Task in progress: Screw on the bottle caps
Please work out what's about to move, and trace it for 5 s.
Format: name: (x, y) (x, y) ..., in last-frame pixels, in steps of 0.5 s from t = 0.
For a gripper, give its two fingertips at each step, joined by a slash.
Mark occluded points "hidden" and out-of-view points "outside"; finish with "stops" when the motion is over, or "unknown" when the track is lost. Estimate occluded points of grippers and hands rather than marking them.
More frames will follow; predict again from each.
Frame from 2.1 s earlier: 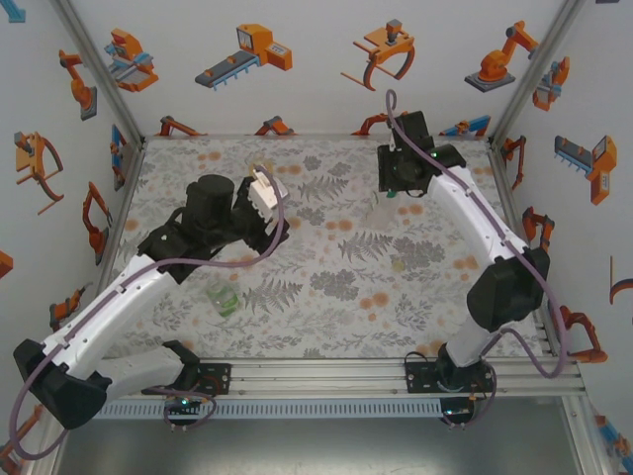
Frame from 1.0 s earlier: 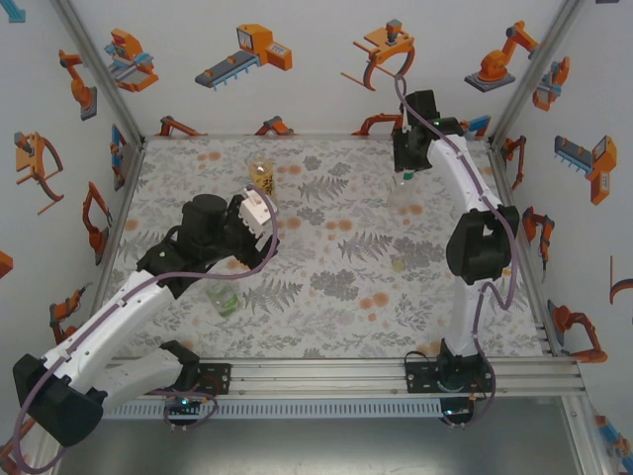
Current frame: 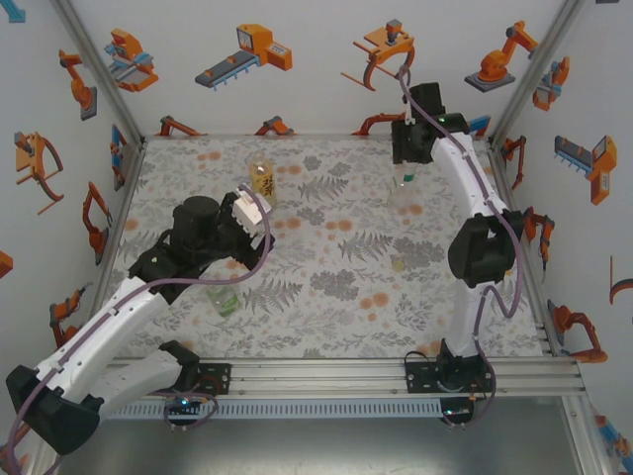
robot's left gripper: (257, 210)/(278, 232) (244, 202)/(268, 222) (228, 195)/(254, 212) (222, 194)/(250, 210) (215, 194)/(244, 210) stops
robot's right gripper: (398, 145)/(417, 145) (393, 137)/(413, 134) (347, 160)/(365, 155) (305, 187)/(320, 178) (281, 243)/(288, 227) (255, 285)/(256, 261) (235, 296)/(234, 265) (219, 292)/(217, 261) (209, 295)/(205, 266) (205, 297)/(203, 273) (207, 295)/(206, 276)

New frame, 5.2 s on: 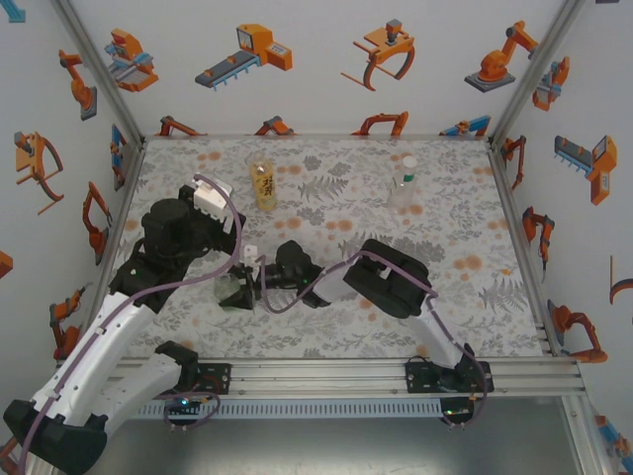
clear bottle with green label: (228, 290) (264, 268) (298, 243) (308, 233) (316, 220) (319, 217) (322, 214) (319, 213) (312, 214) (308, 210) (308, 208)
robot's left gripper: (213, 194)/(243, 210) (214, 194)/(243, 210) (220, 195)/(248, 212) (228, 195)/(255, 215) (251, 197)/(270, 225) (269, 201)/(281, 233) (279, 202)/(289, 235) (292, 204)/(299, 237) (314, 206)/(314, 241) (320, 203)/(319, 232) (320, 205)/(319, 228)
robot's right gripper: (218, 294)/(218, 275) (257, 275)/(259, 257) (288, 236)/(294, 219) (297, 227)/(305, 210) (304, 215)/(313, 197) (308, 210)/(318, 192) (311, 205)/(321, 186) (308, 210)/(314, 190) (302, 212)/(306, 191) (299, 208)/(302, 184) (298, 208)/(301, 185)

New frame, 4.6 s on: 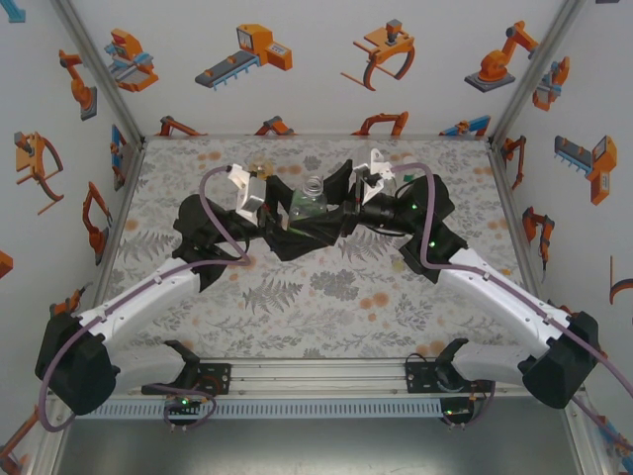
clear bottle with green label: (308, 209) (308, 208) (300, 211) (271, 197) (240, 184) (232, 185) (232, 187) (235, 188) stops
robot's left gripper: (320, 203)/(319, 231) (320, 205)/(320, 228) (315, 207)/(317, 230) (277, 191)/(287, 210) (243, 183)/(258, 198) (229, 181)/(245, 193) (233, 184)/(249, 196) (236, 186)/(251, 198) stops
robot's right gripper: (298, 207)/(302, 183) (298, 209)/(301, 185) (302, 216)/(308, 188) (314, 214)/(325, 183) (308, 218)/(322, 195) (314, 233)/(332, 220) (341, 251)/(359, 246) (338, 281)/(354, 278) (334, 295)/(351, 293) (335, 301)/(352, 299) (336, 302)/(351, 300)

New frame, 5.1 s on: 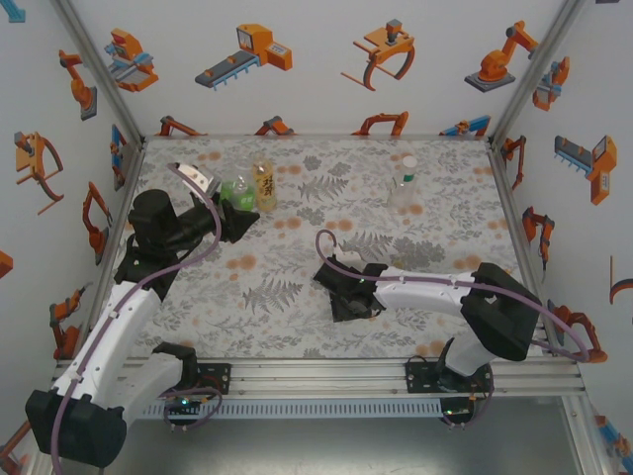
clear bottle with green label: (238, 190) (239, 190) (243, 192) (258, 205) (275, 233) (287, 262) (290, 268) (290, 270) (289, 273) (289, 275) (289, 278)
white bottle cap: hidden hidden hidden hidden hidden (337, 249) (332, 260) (323, 264) (322, 267) (321, 270) (320, 273)
robot's left gripper: (240, 189)/(254, 200) (241, 190)/(255, 201) (243, 190)/(256, 201) (260, 202)/(271, 217) (277, 229)/(283, 248) (289, 259)/(291, 280) (293, 264)/(294, 285) (292, 265)/(293, 286) (291, 269)/(291, 290) (292, 271)/(291, 293) (291, 274)/(290, 296)
robot's right gripper: (336, 302)/(351, 300) (338, 302)/(350, 301) (337, 297)/(348, 295) (324, 247)/(334, 245) (321, 229)/(326, 220) (332, 251)/(333, 236) (329, 265)/(328, 249) (323, 270)/(320, 254) (322, 271)/(320, 255) (322, 275)/(318, 259) (320, 278)/(316, 262)

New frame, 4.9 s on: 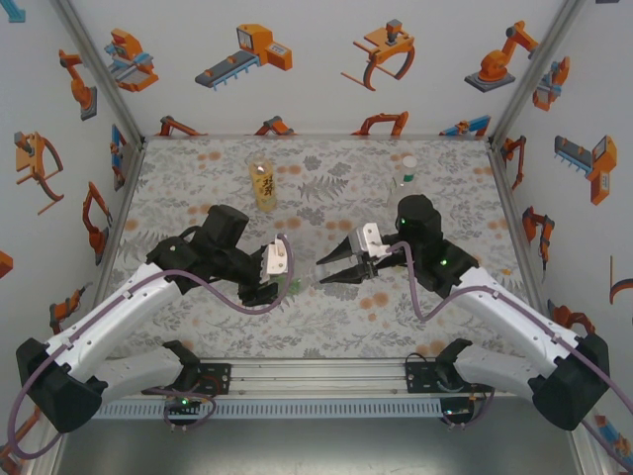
clear bottle with green label: (289, 277) (288, 281) (286, 282) (284, 274) (285, 265) (285, 262) (283, 258) (286, 257) (289, 262) (290, 267) (290, 268)
white bottle cap: (320, 272) (319, 278) (316, 279) (313, 270) (312, 258) (311, 253) (311, 251) (316, 251) (319, 257) (320, 261) (320, 262)
robot's left gripper: (291, 274)/(291, 295) (290, 279)/(289, 300) (288, 281)/(287, 302) (283, 272)/(284, 293) (282, 256)/(286, 277) (279, 256)/(283, 277) (282, 250)/(287, 271) (287, 249)/(291, 271) (292, 258)/(293, 280) stops
robot's right gripper: (321, 277)/(317, 261) (319, 284)/(314, 268) (315, 285)/(311, 269) (310, 265)/(310, 252) (317, 236)/(322, 237) (317, 237)/(321, 244) (314, 230)/(322, 237) (319, 222)/(333, 217) (324, 272)/(325, 240) (321, 274)/(318, 251) (318, 273)/(315, 254)

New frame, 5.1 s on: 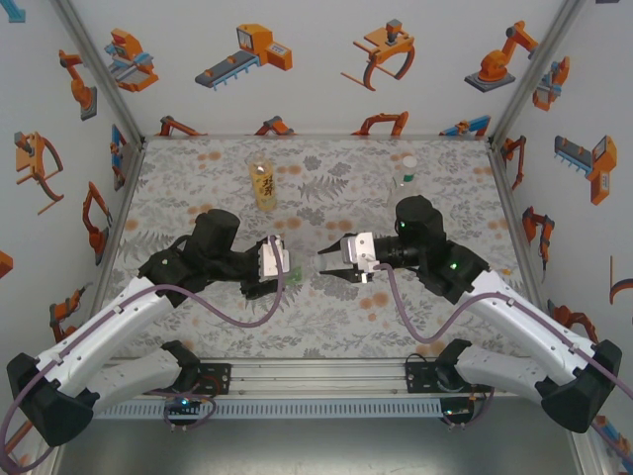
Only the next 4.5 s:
robot's right gripper: (318, 273)/(315, 254) (316, 269)/(314, 253) (315, 241)/(320, 235) (322, 237)/(327, 243) (322, 231)/(332, 236) (315, 233)/(325, 212) (314, 267)/(311, 237) (314, 268)/(312, 248) (313, 265)/(311, 249) (309, 257)/(310, 243)

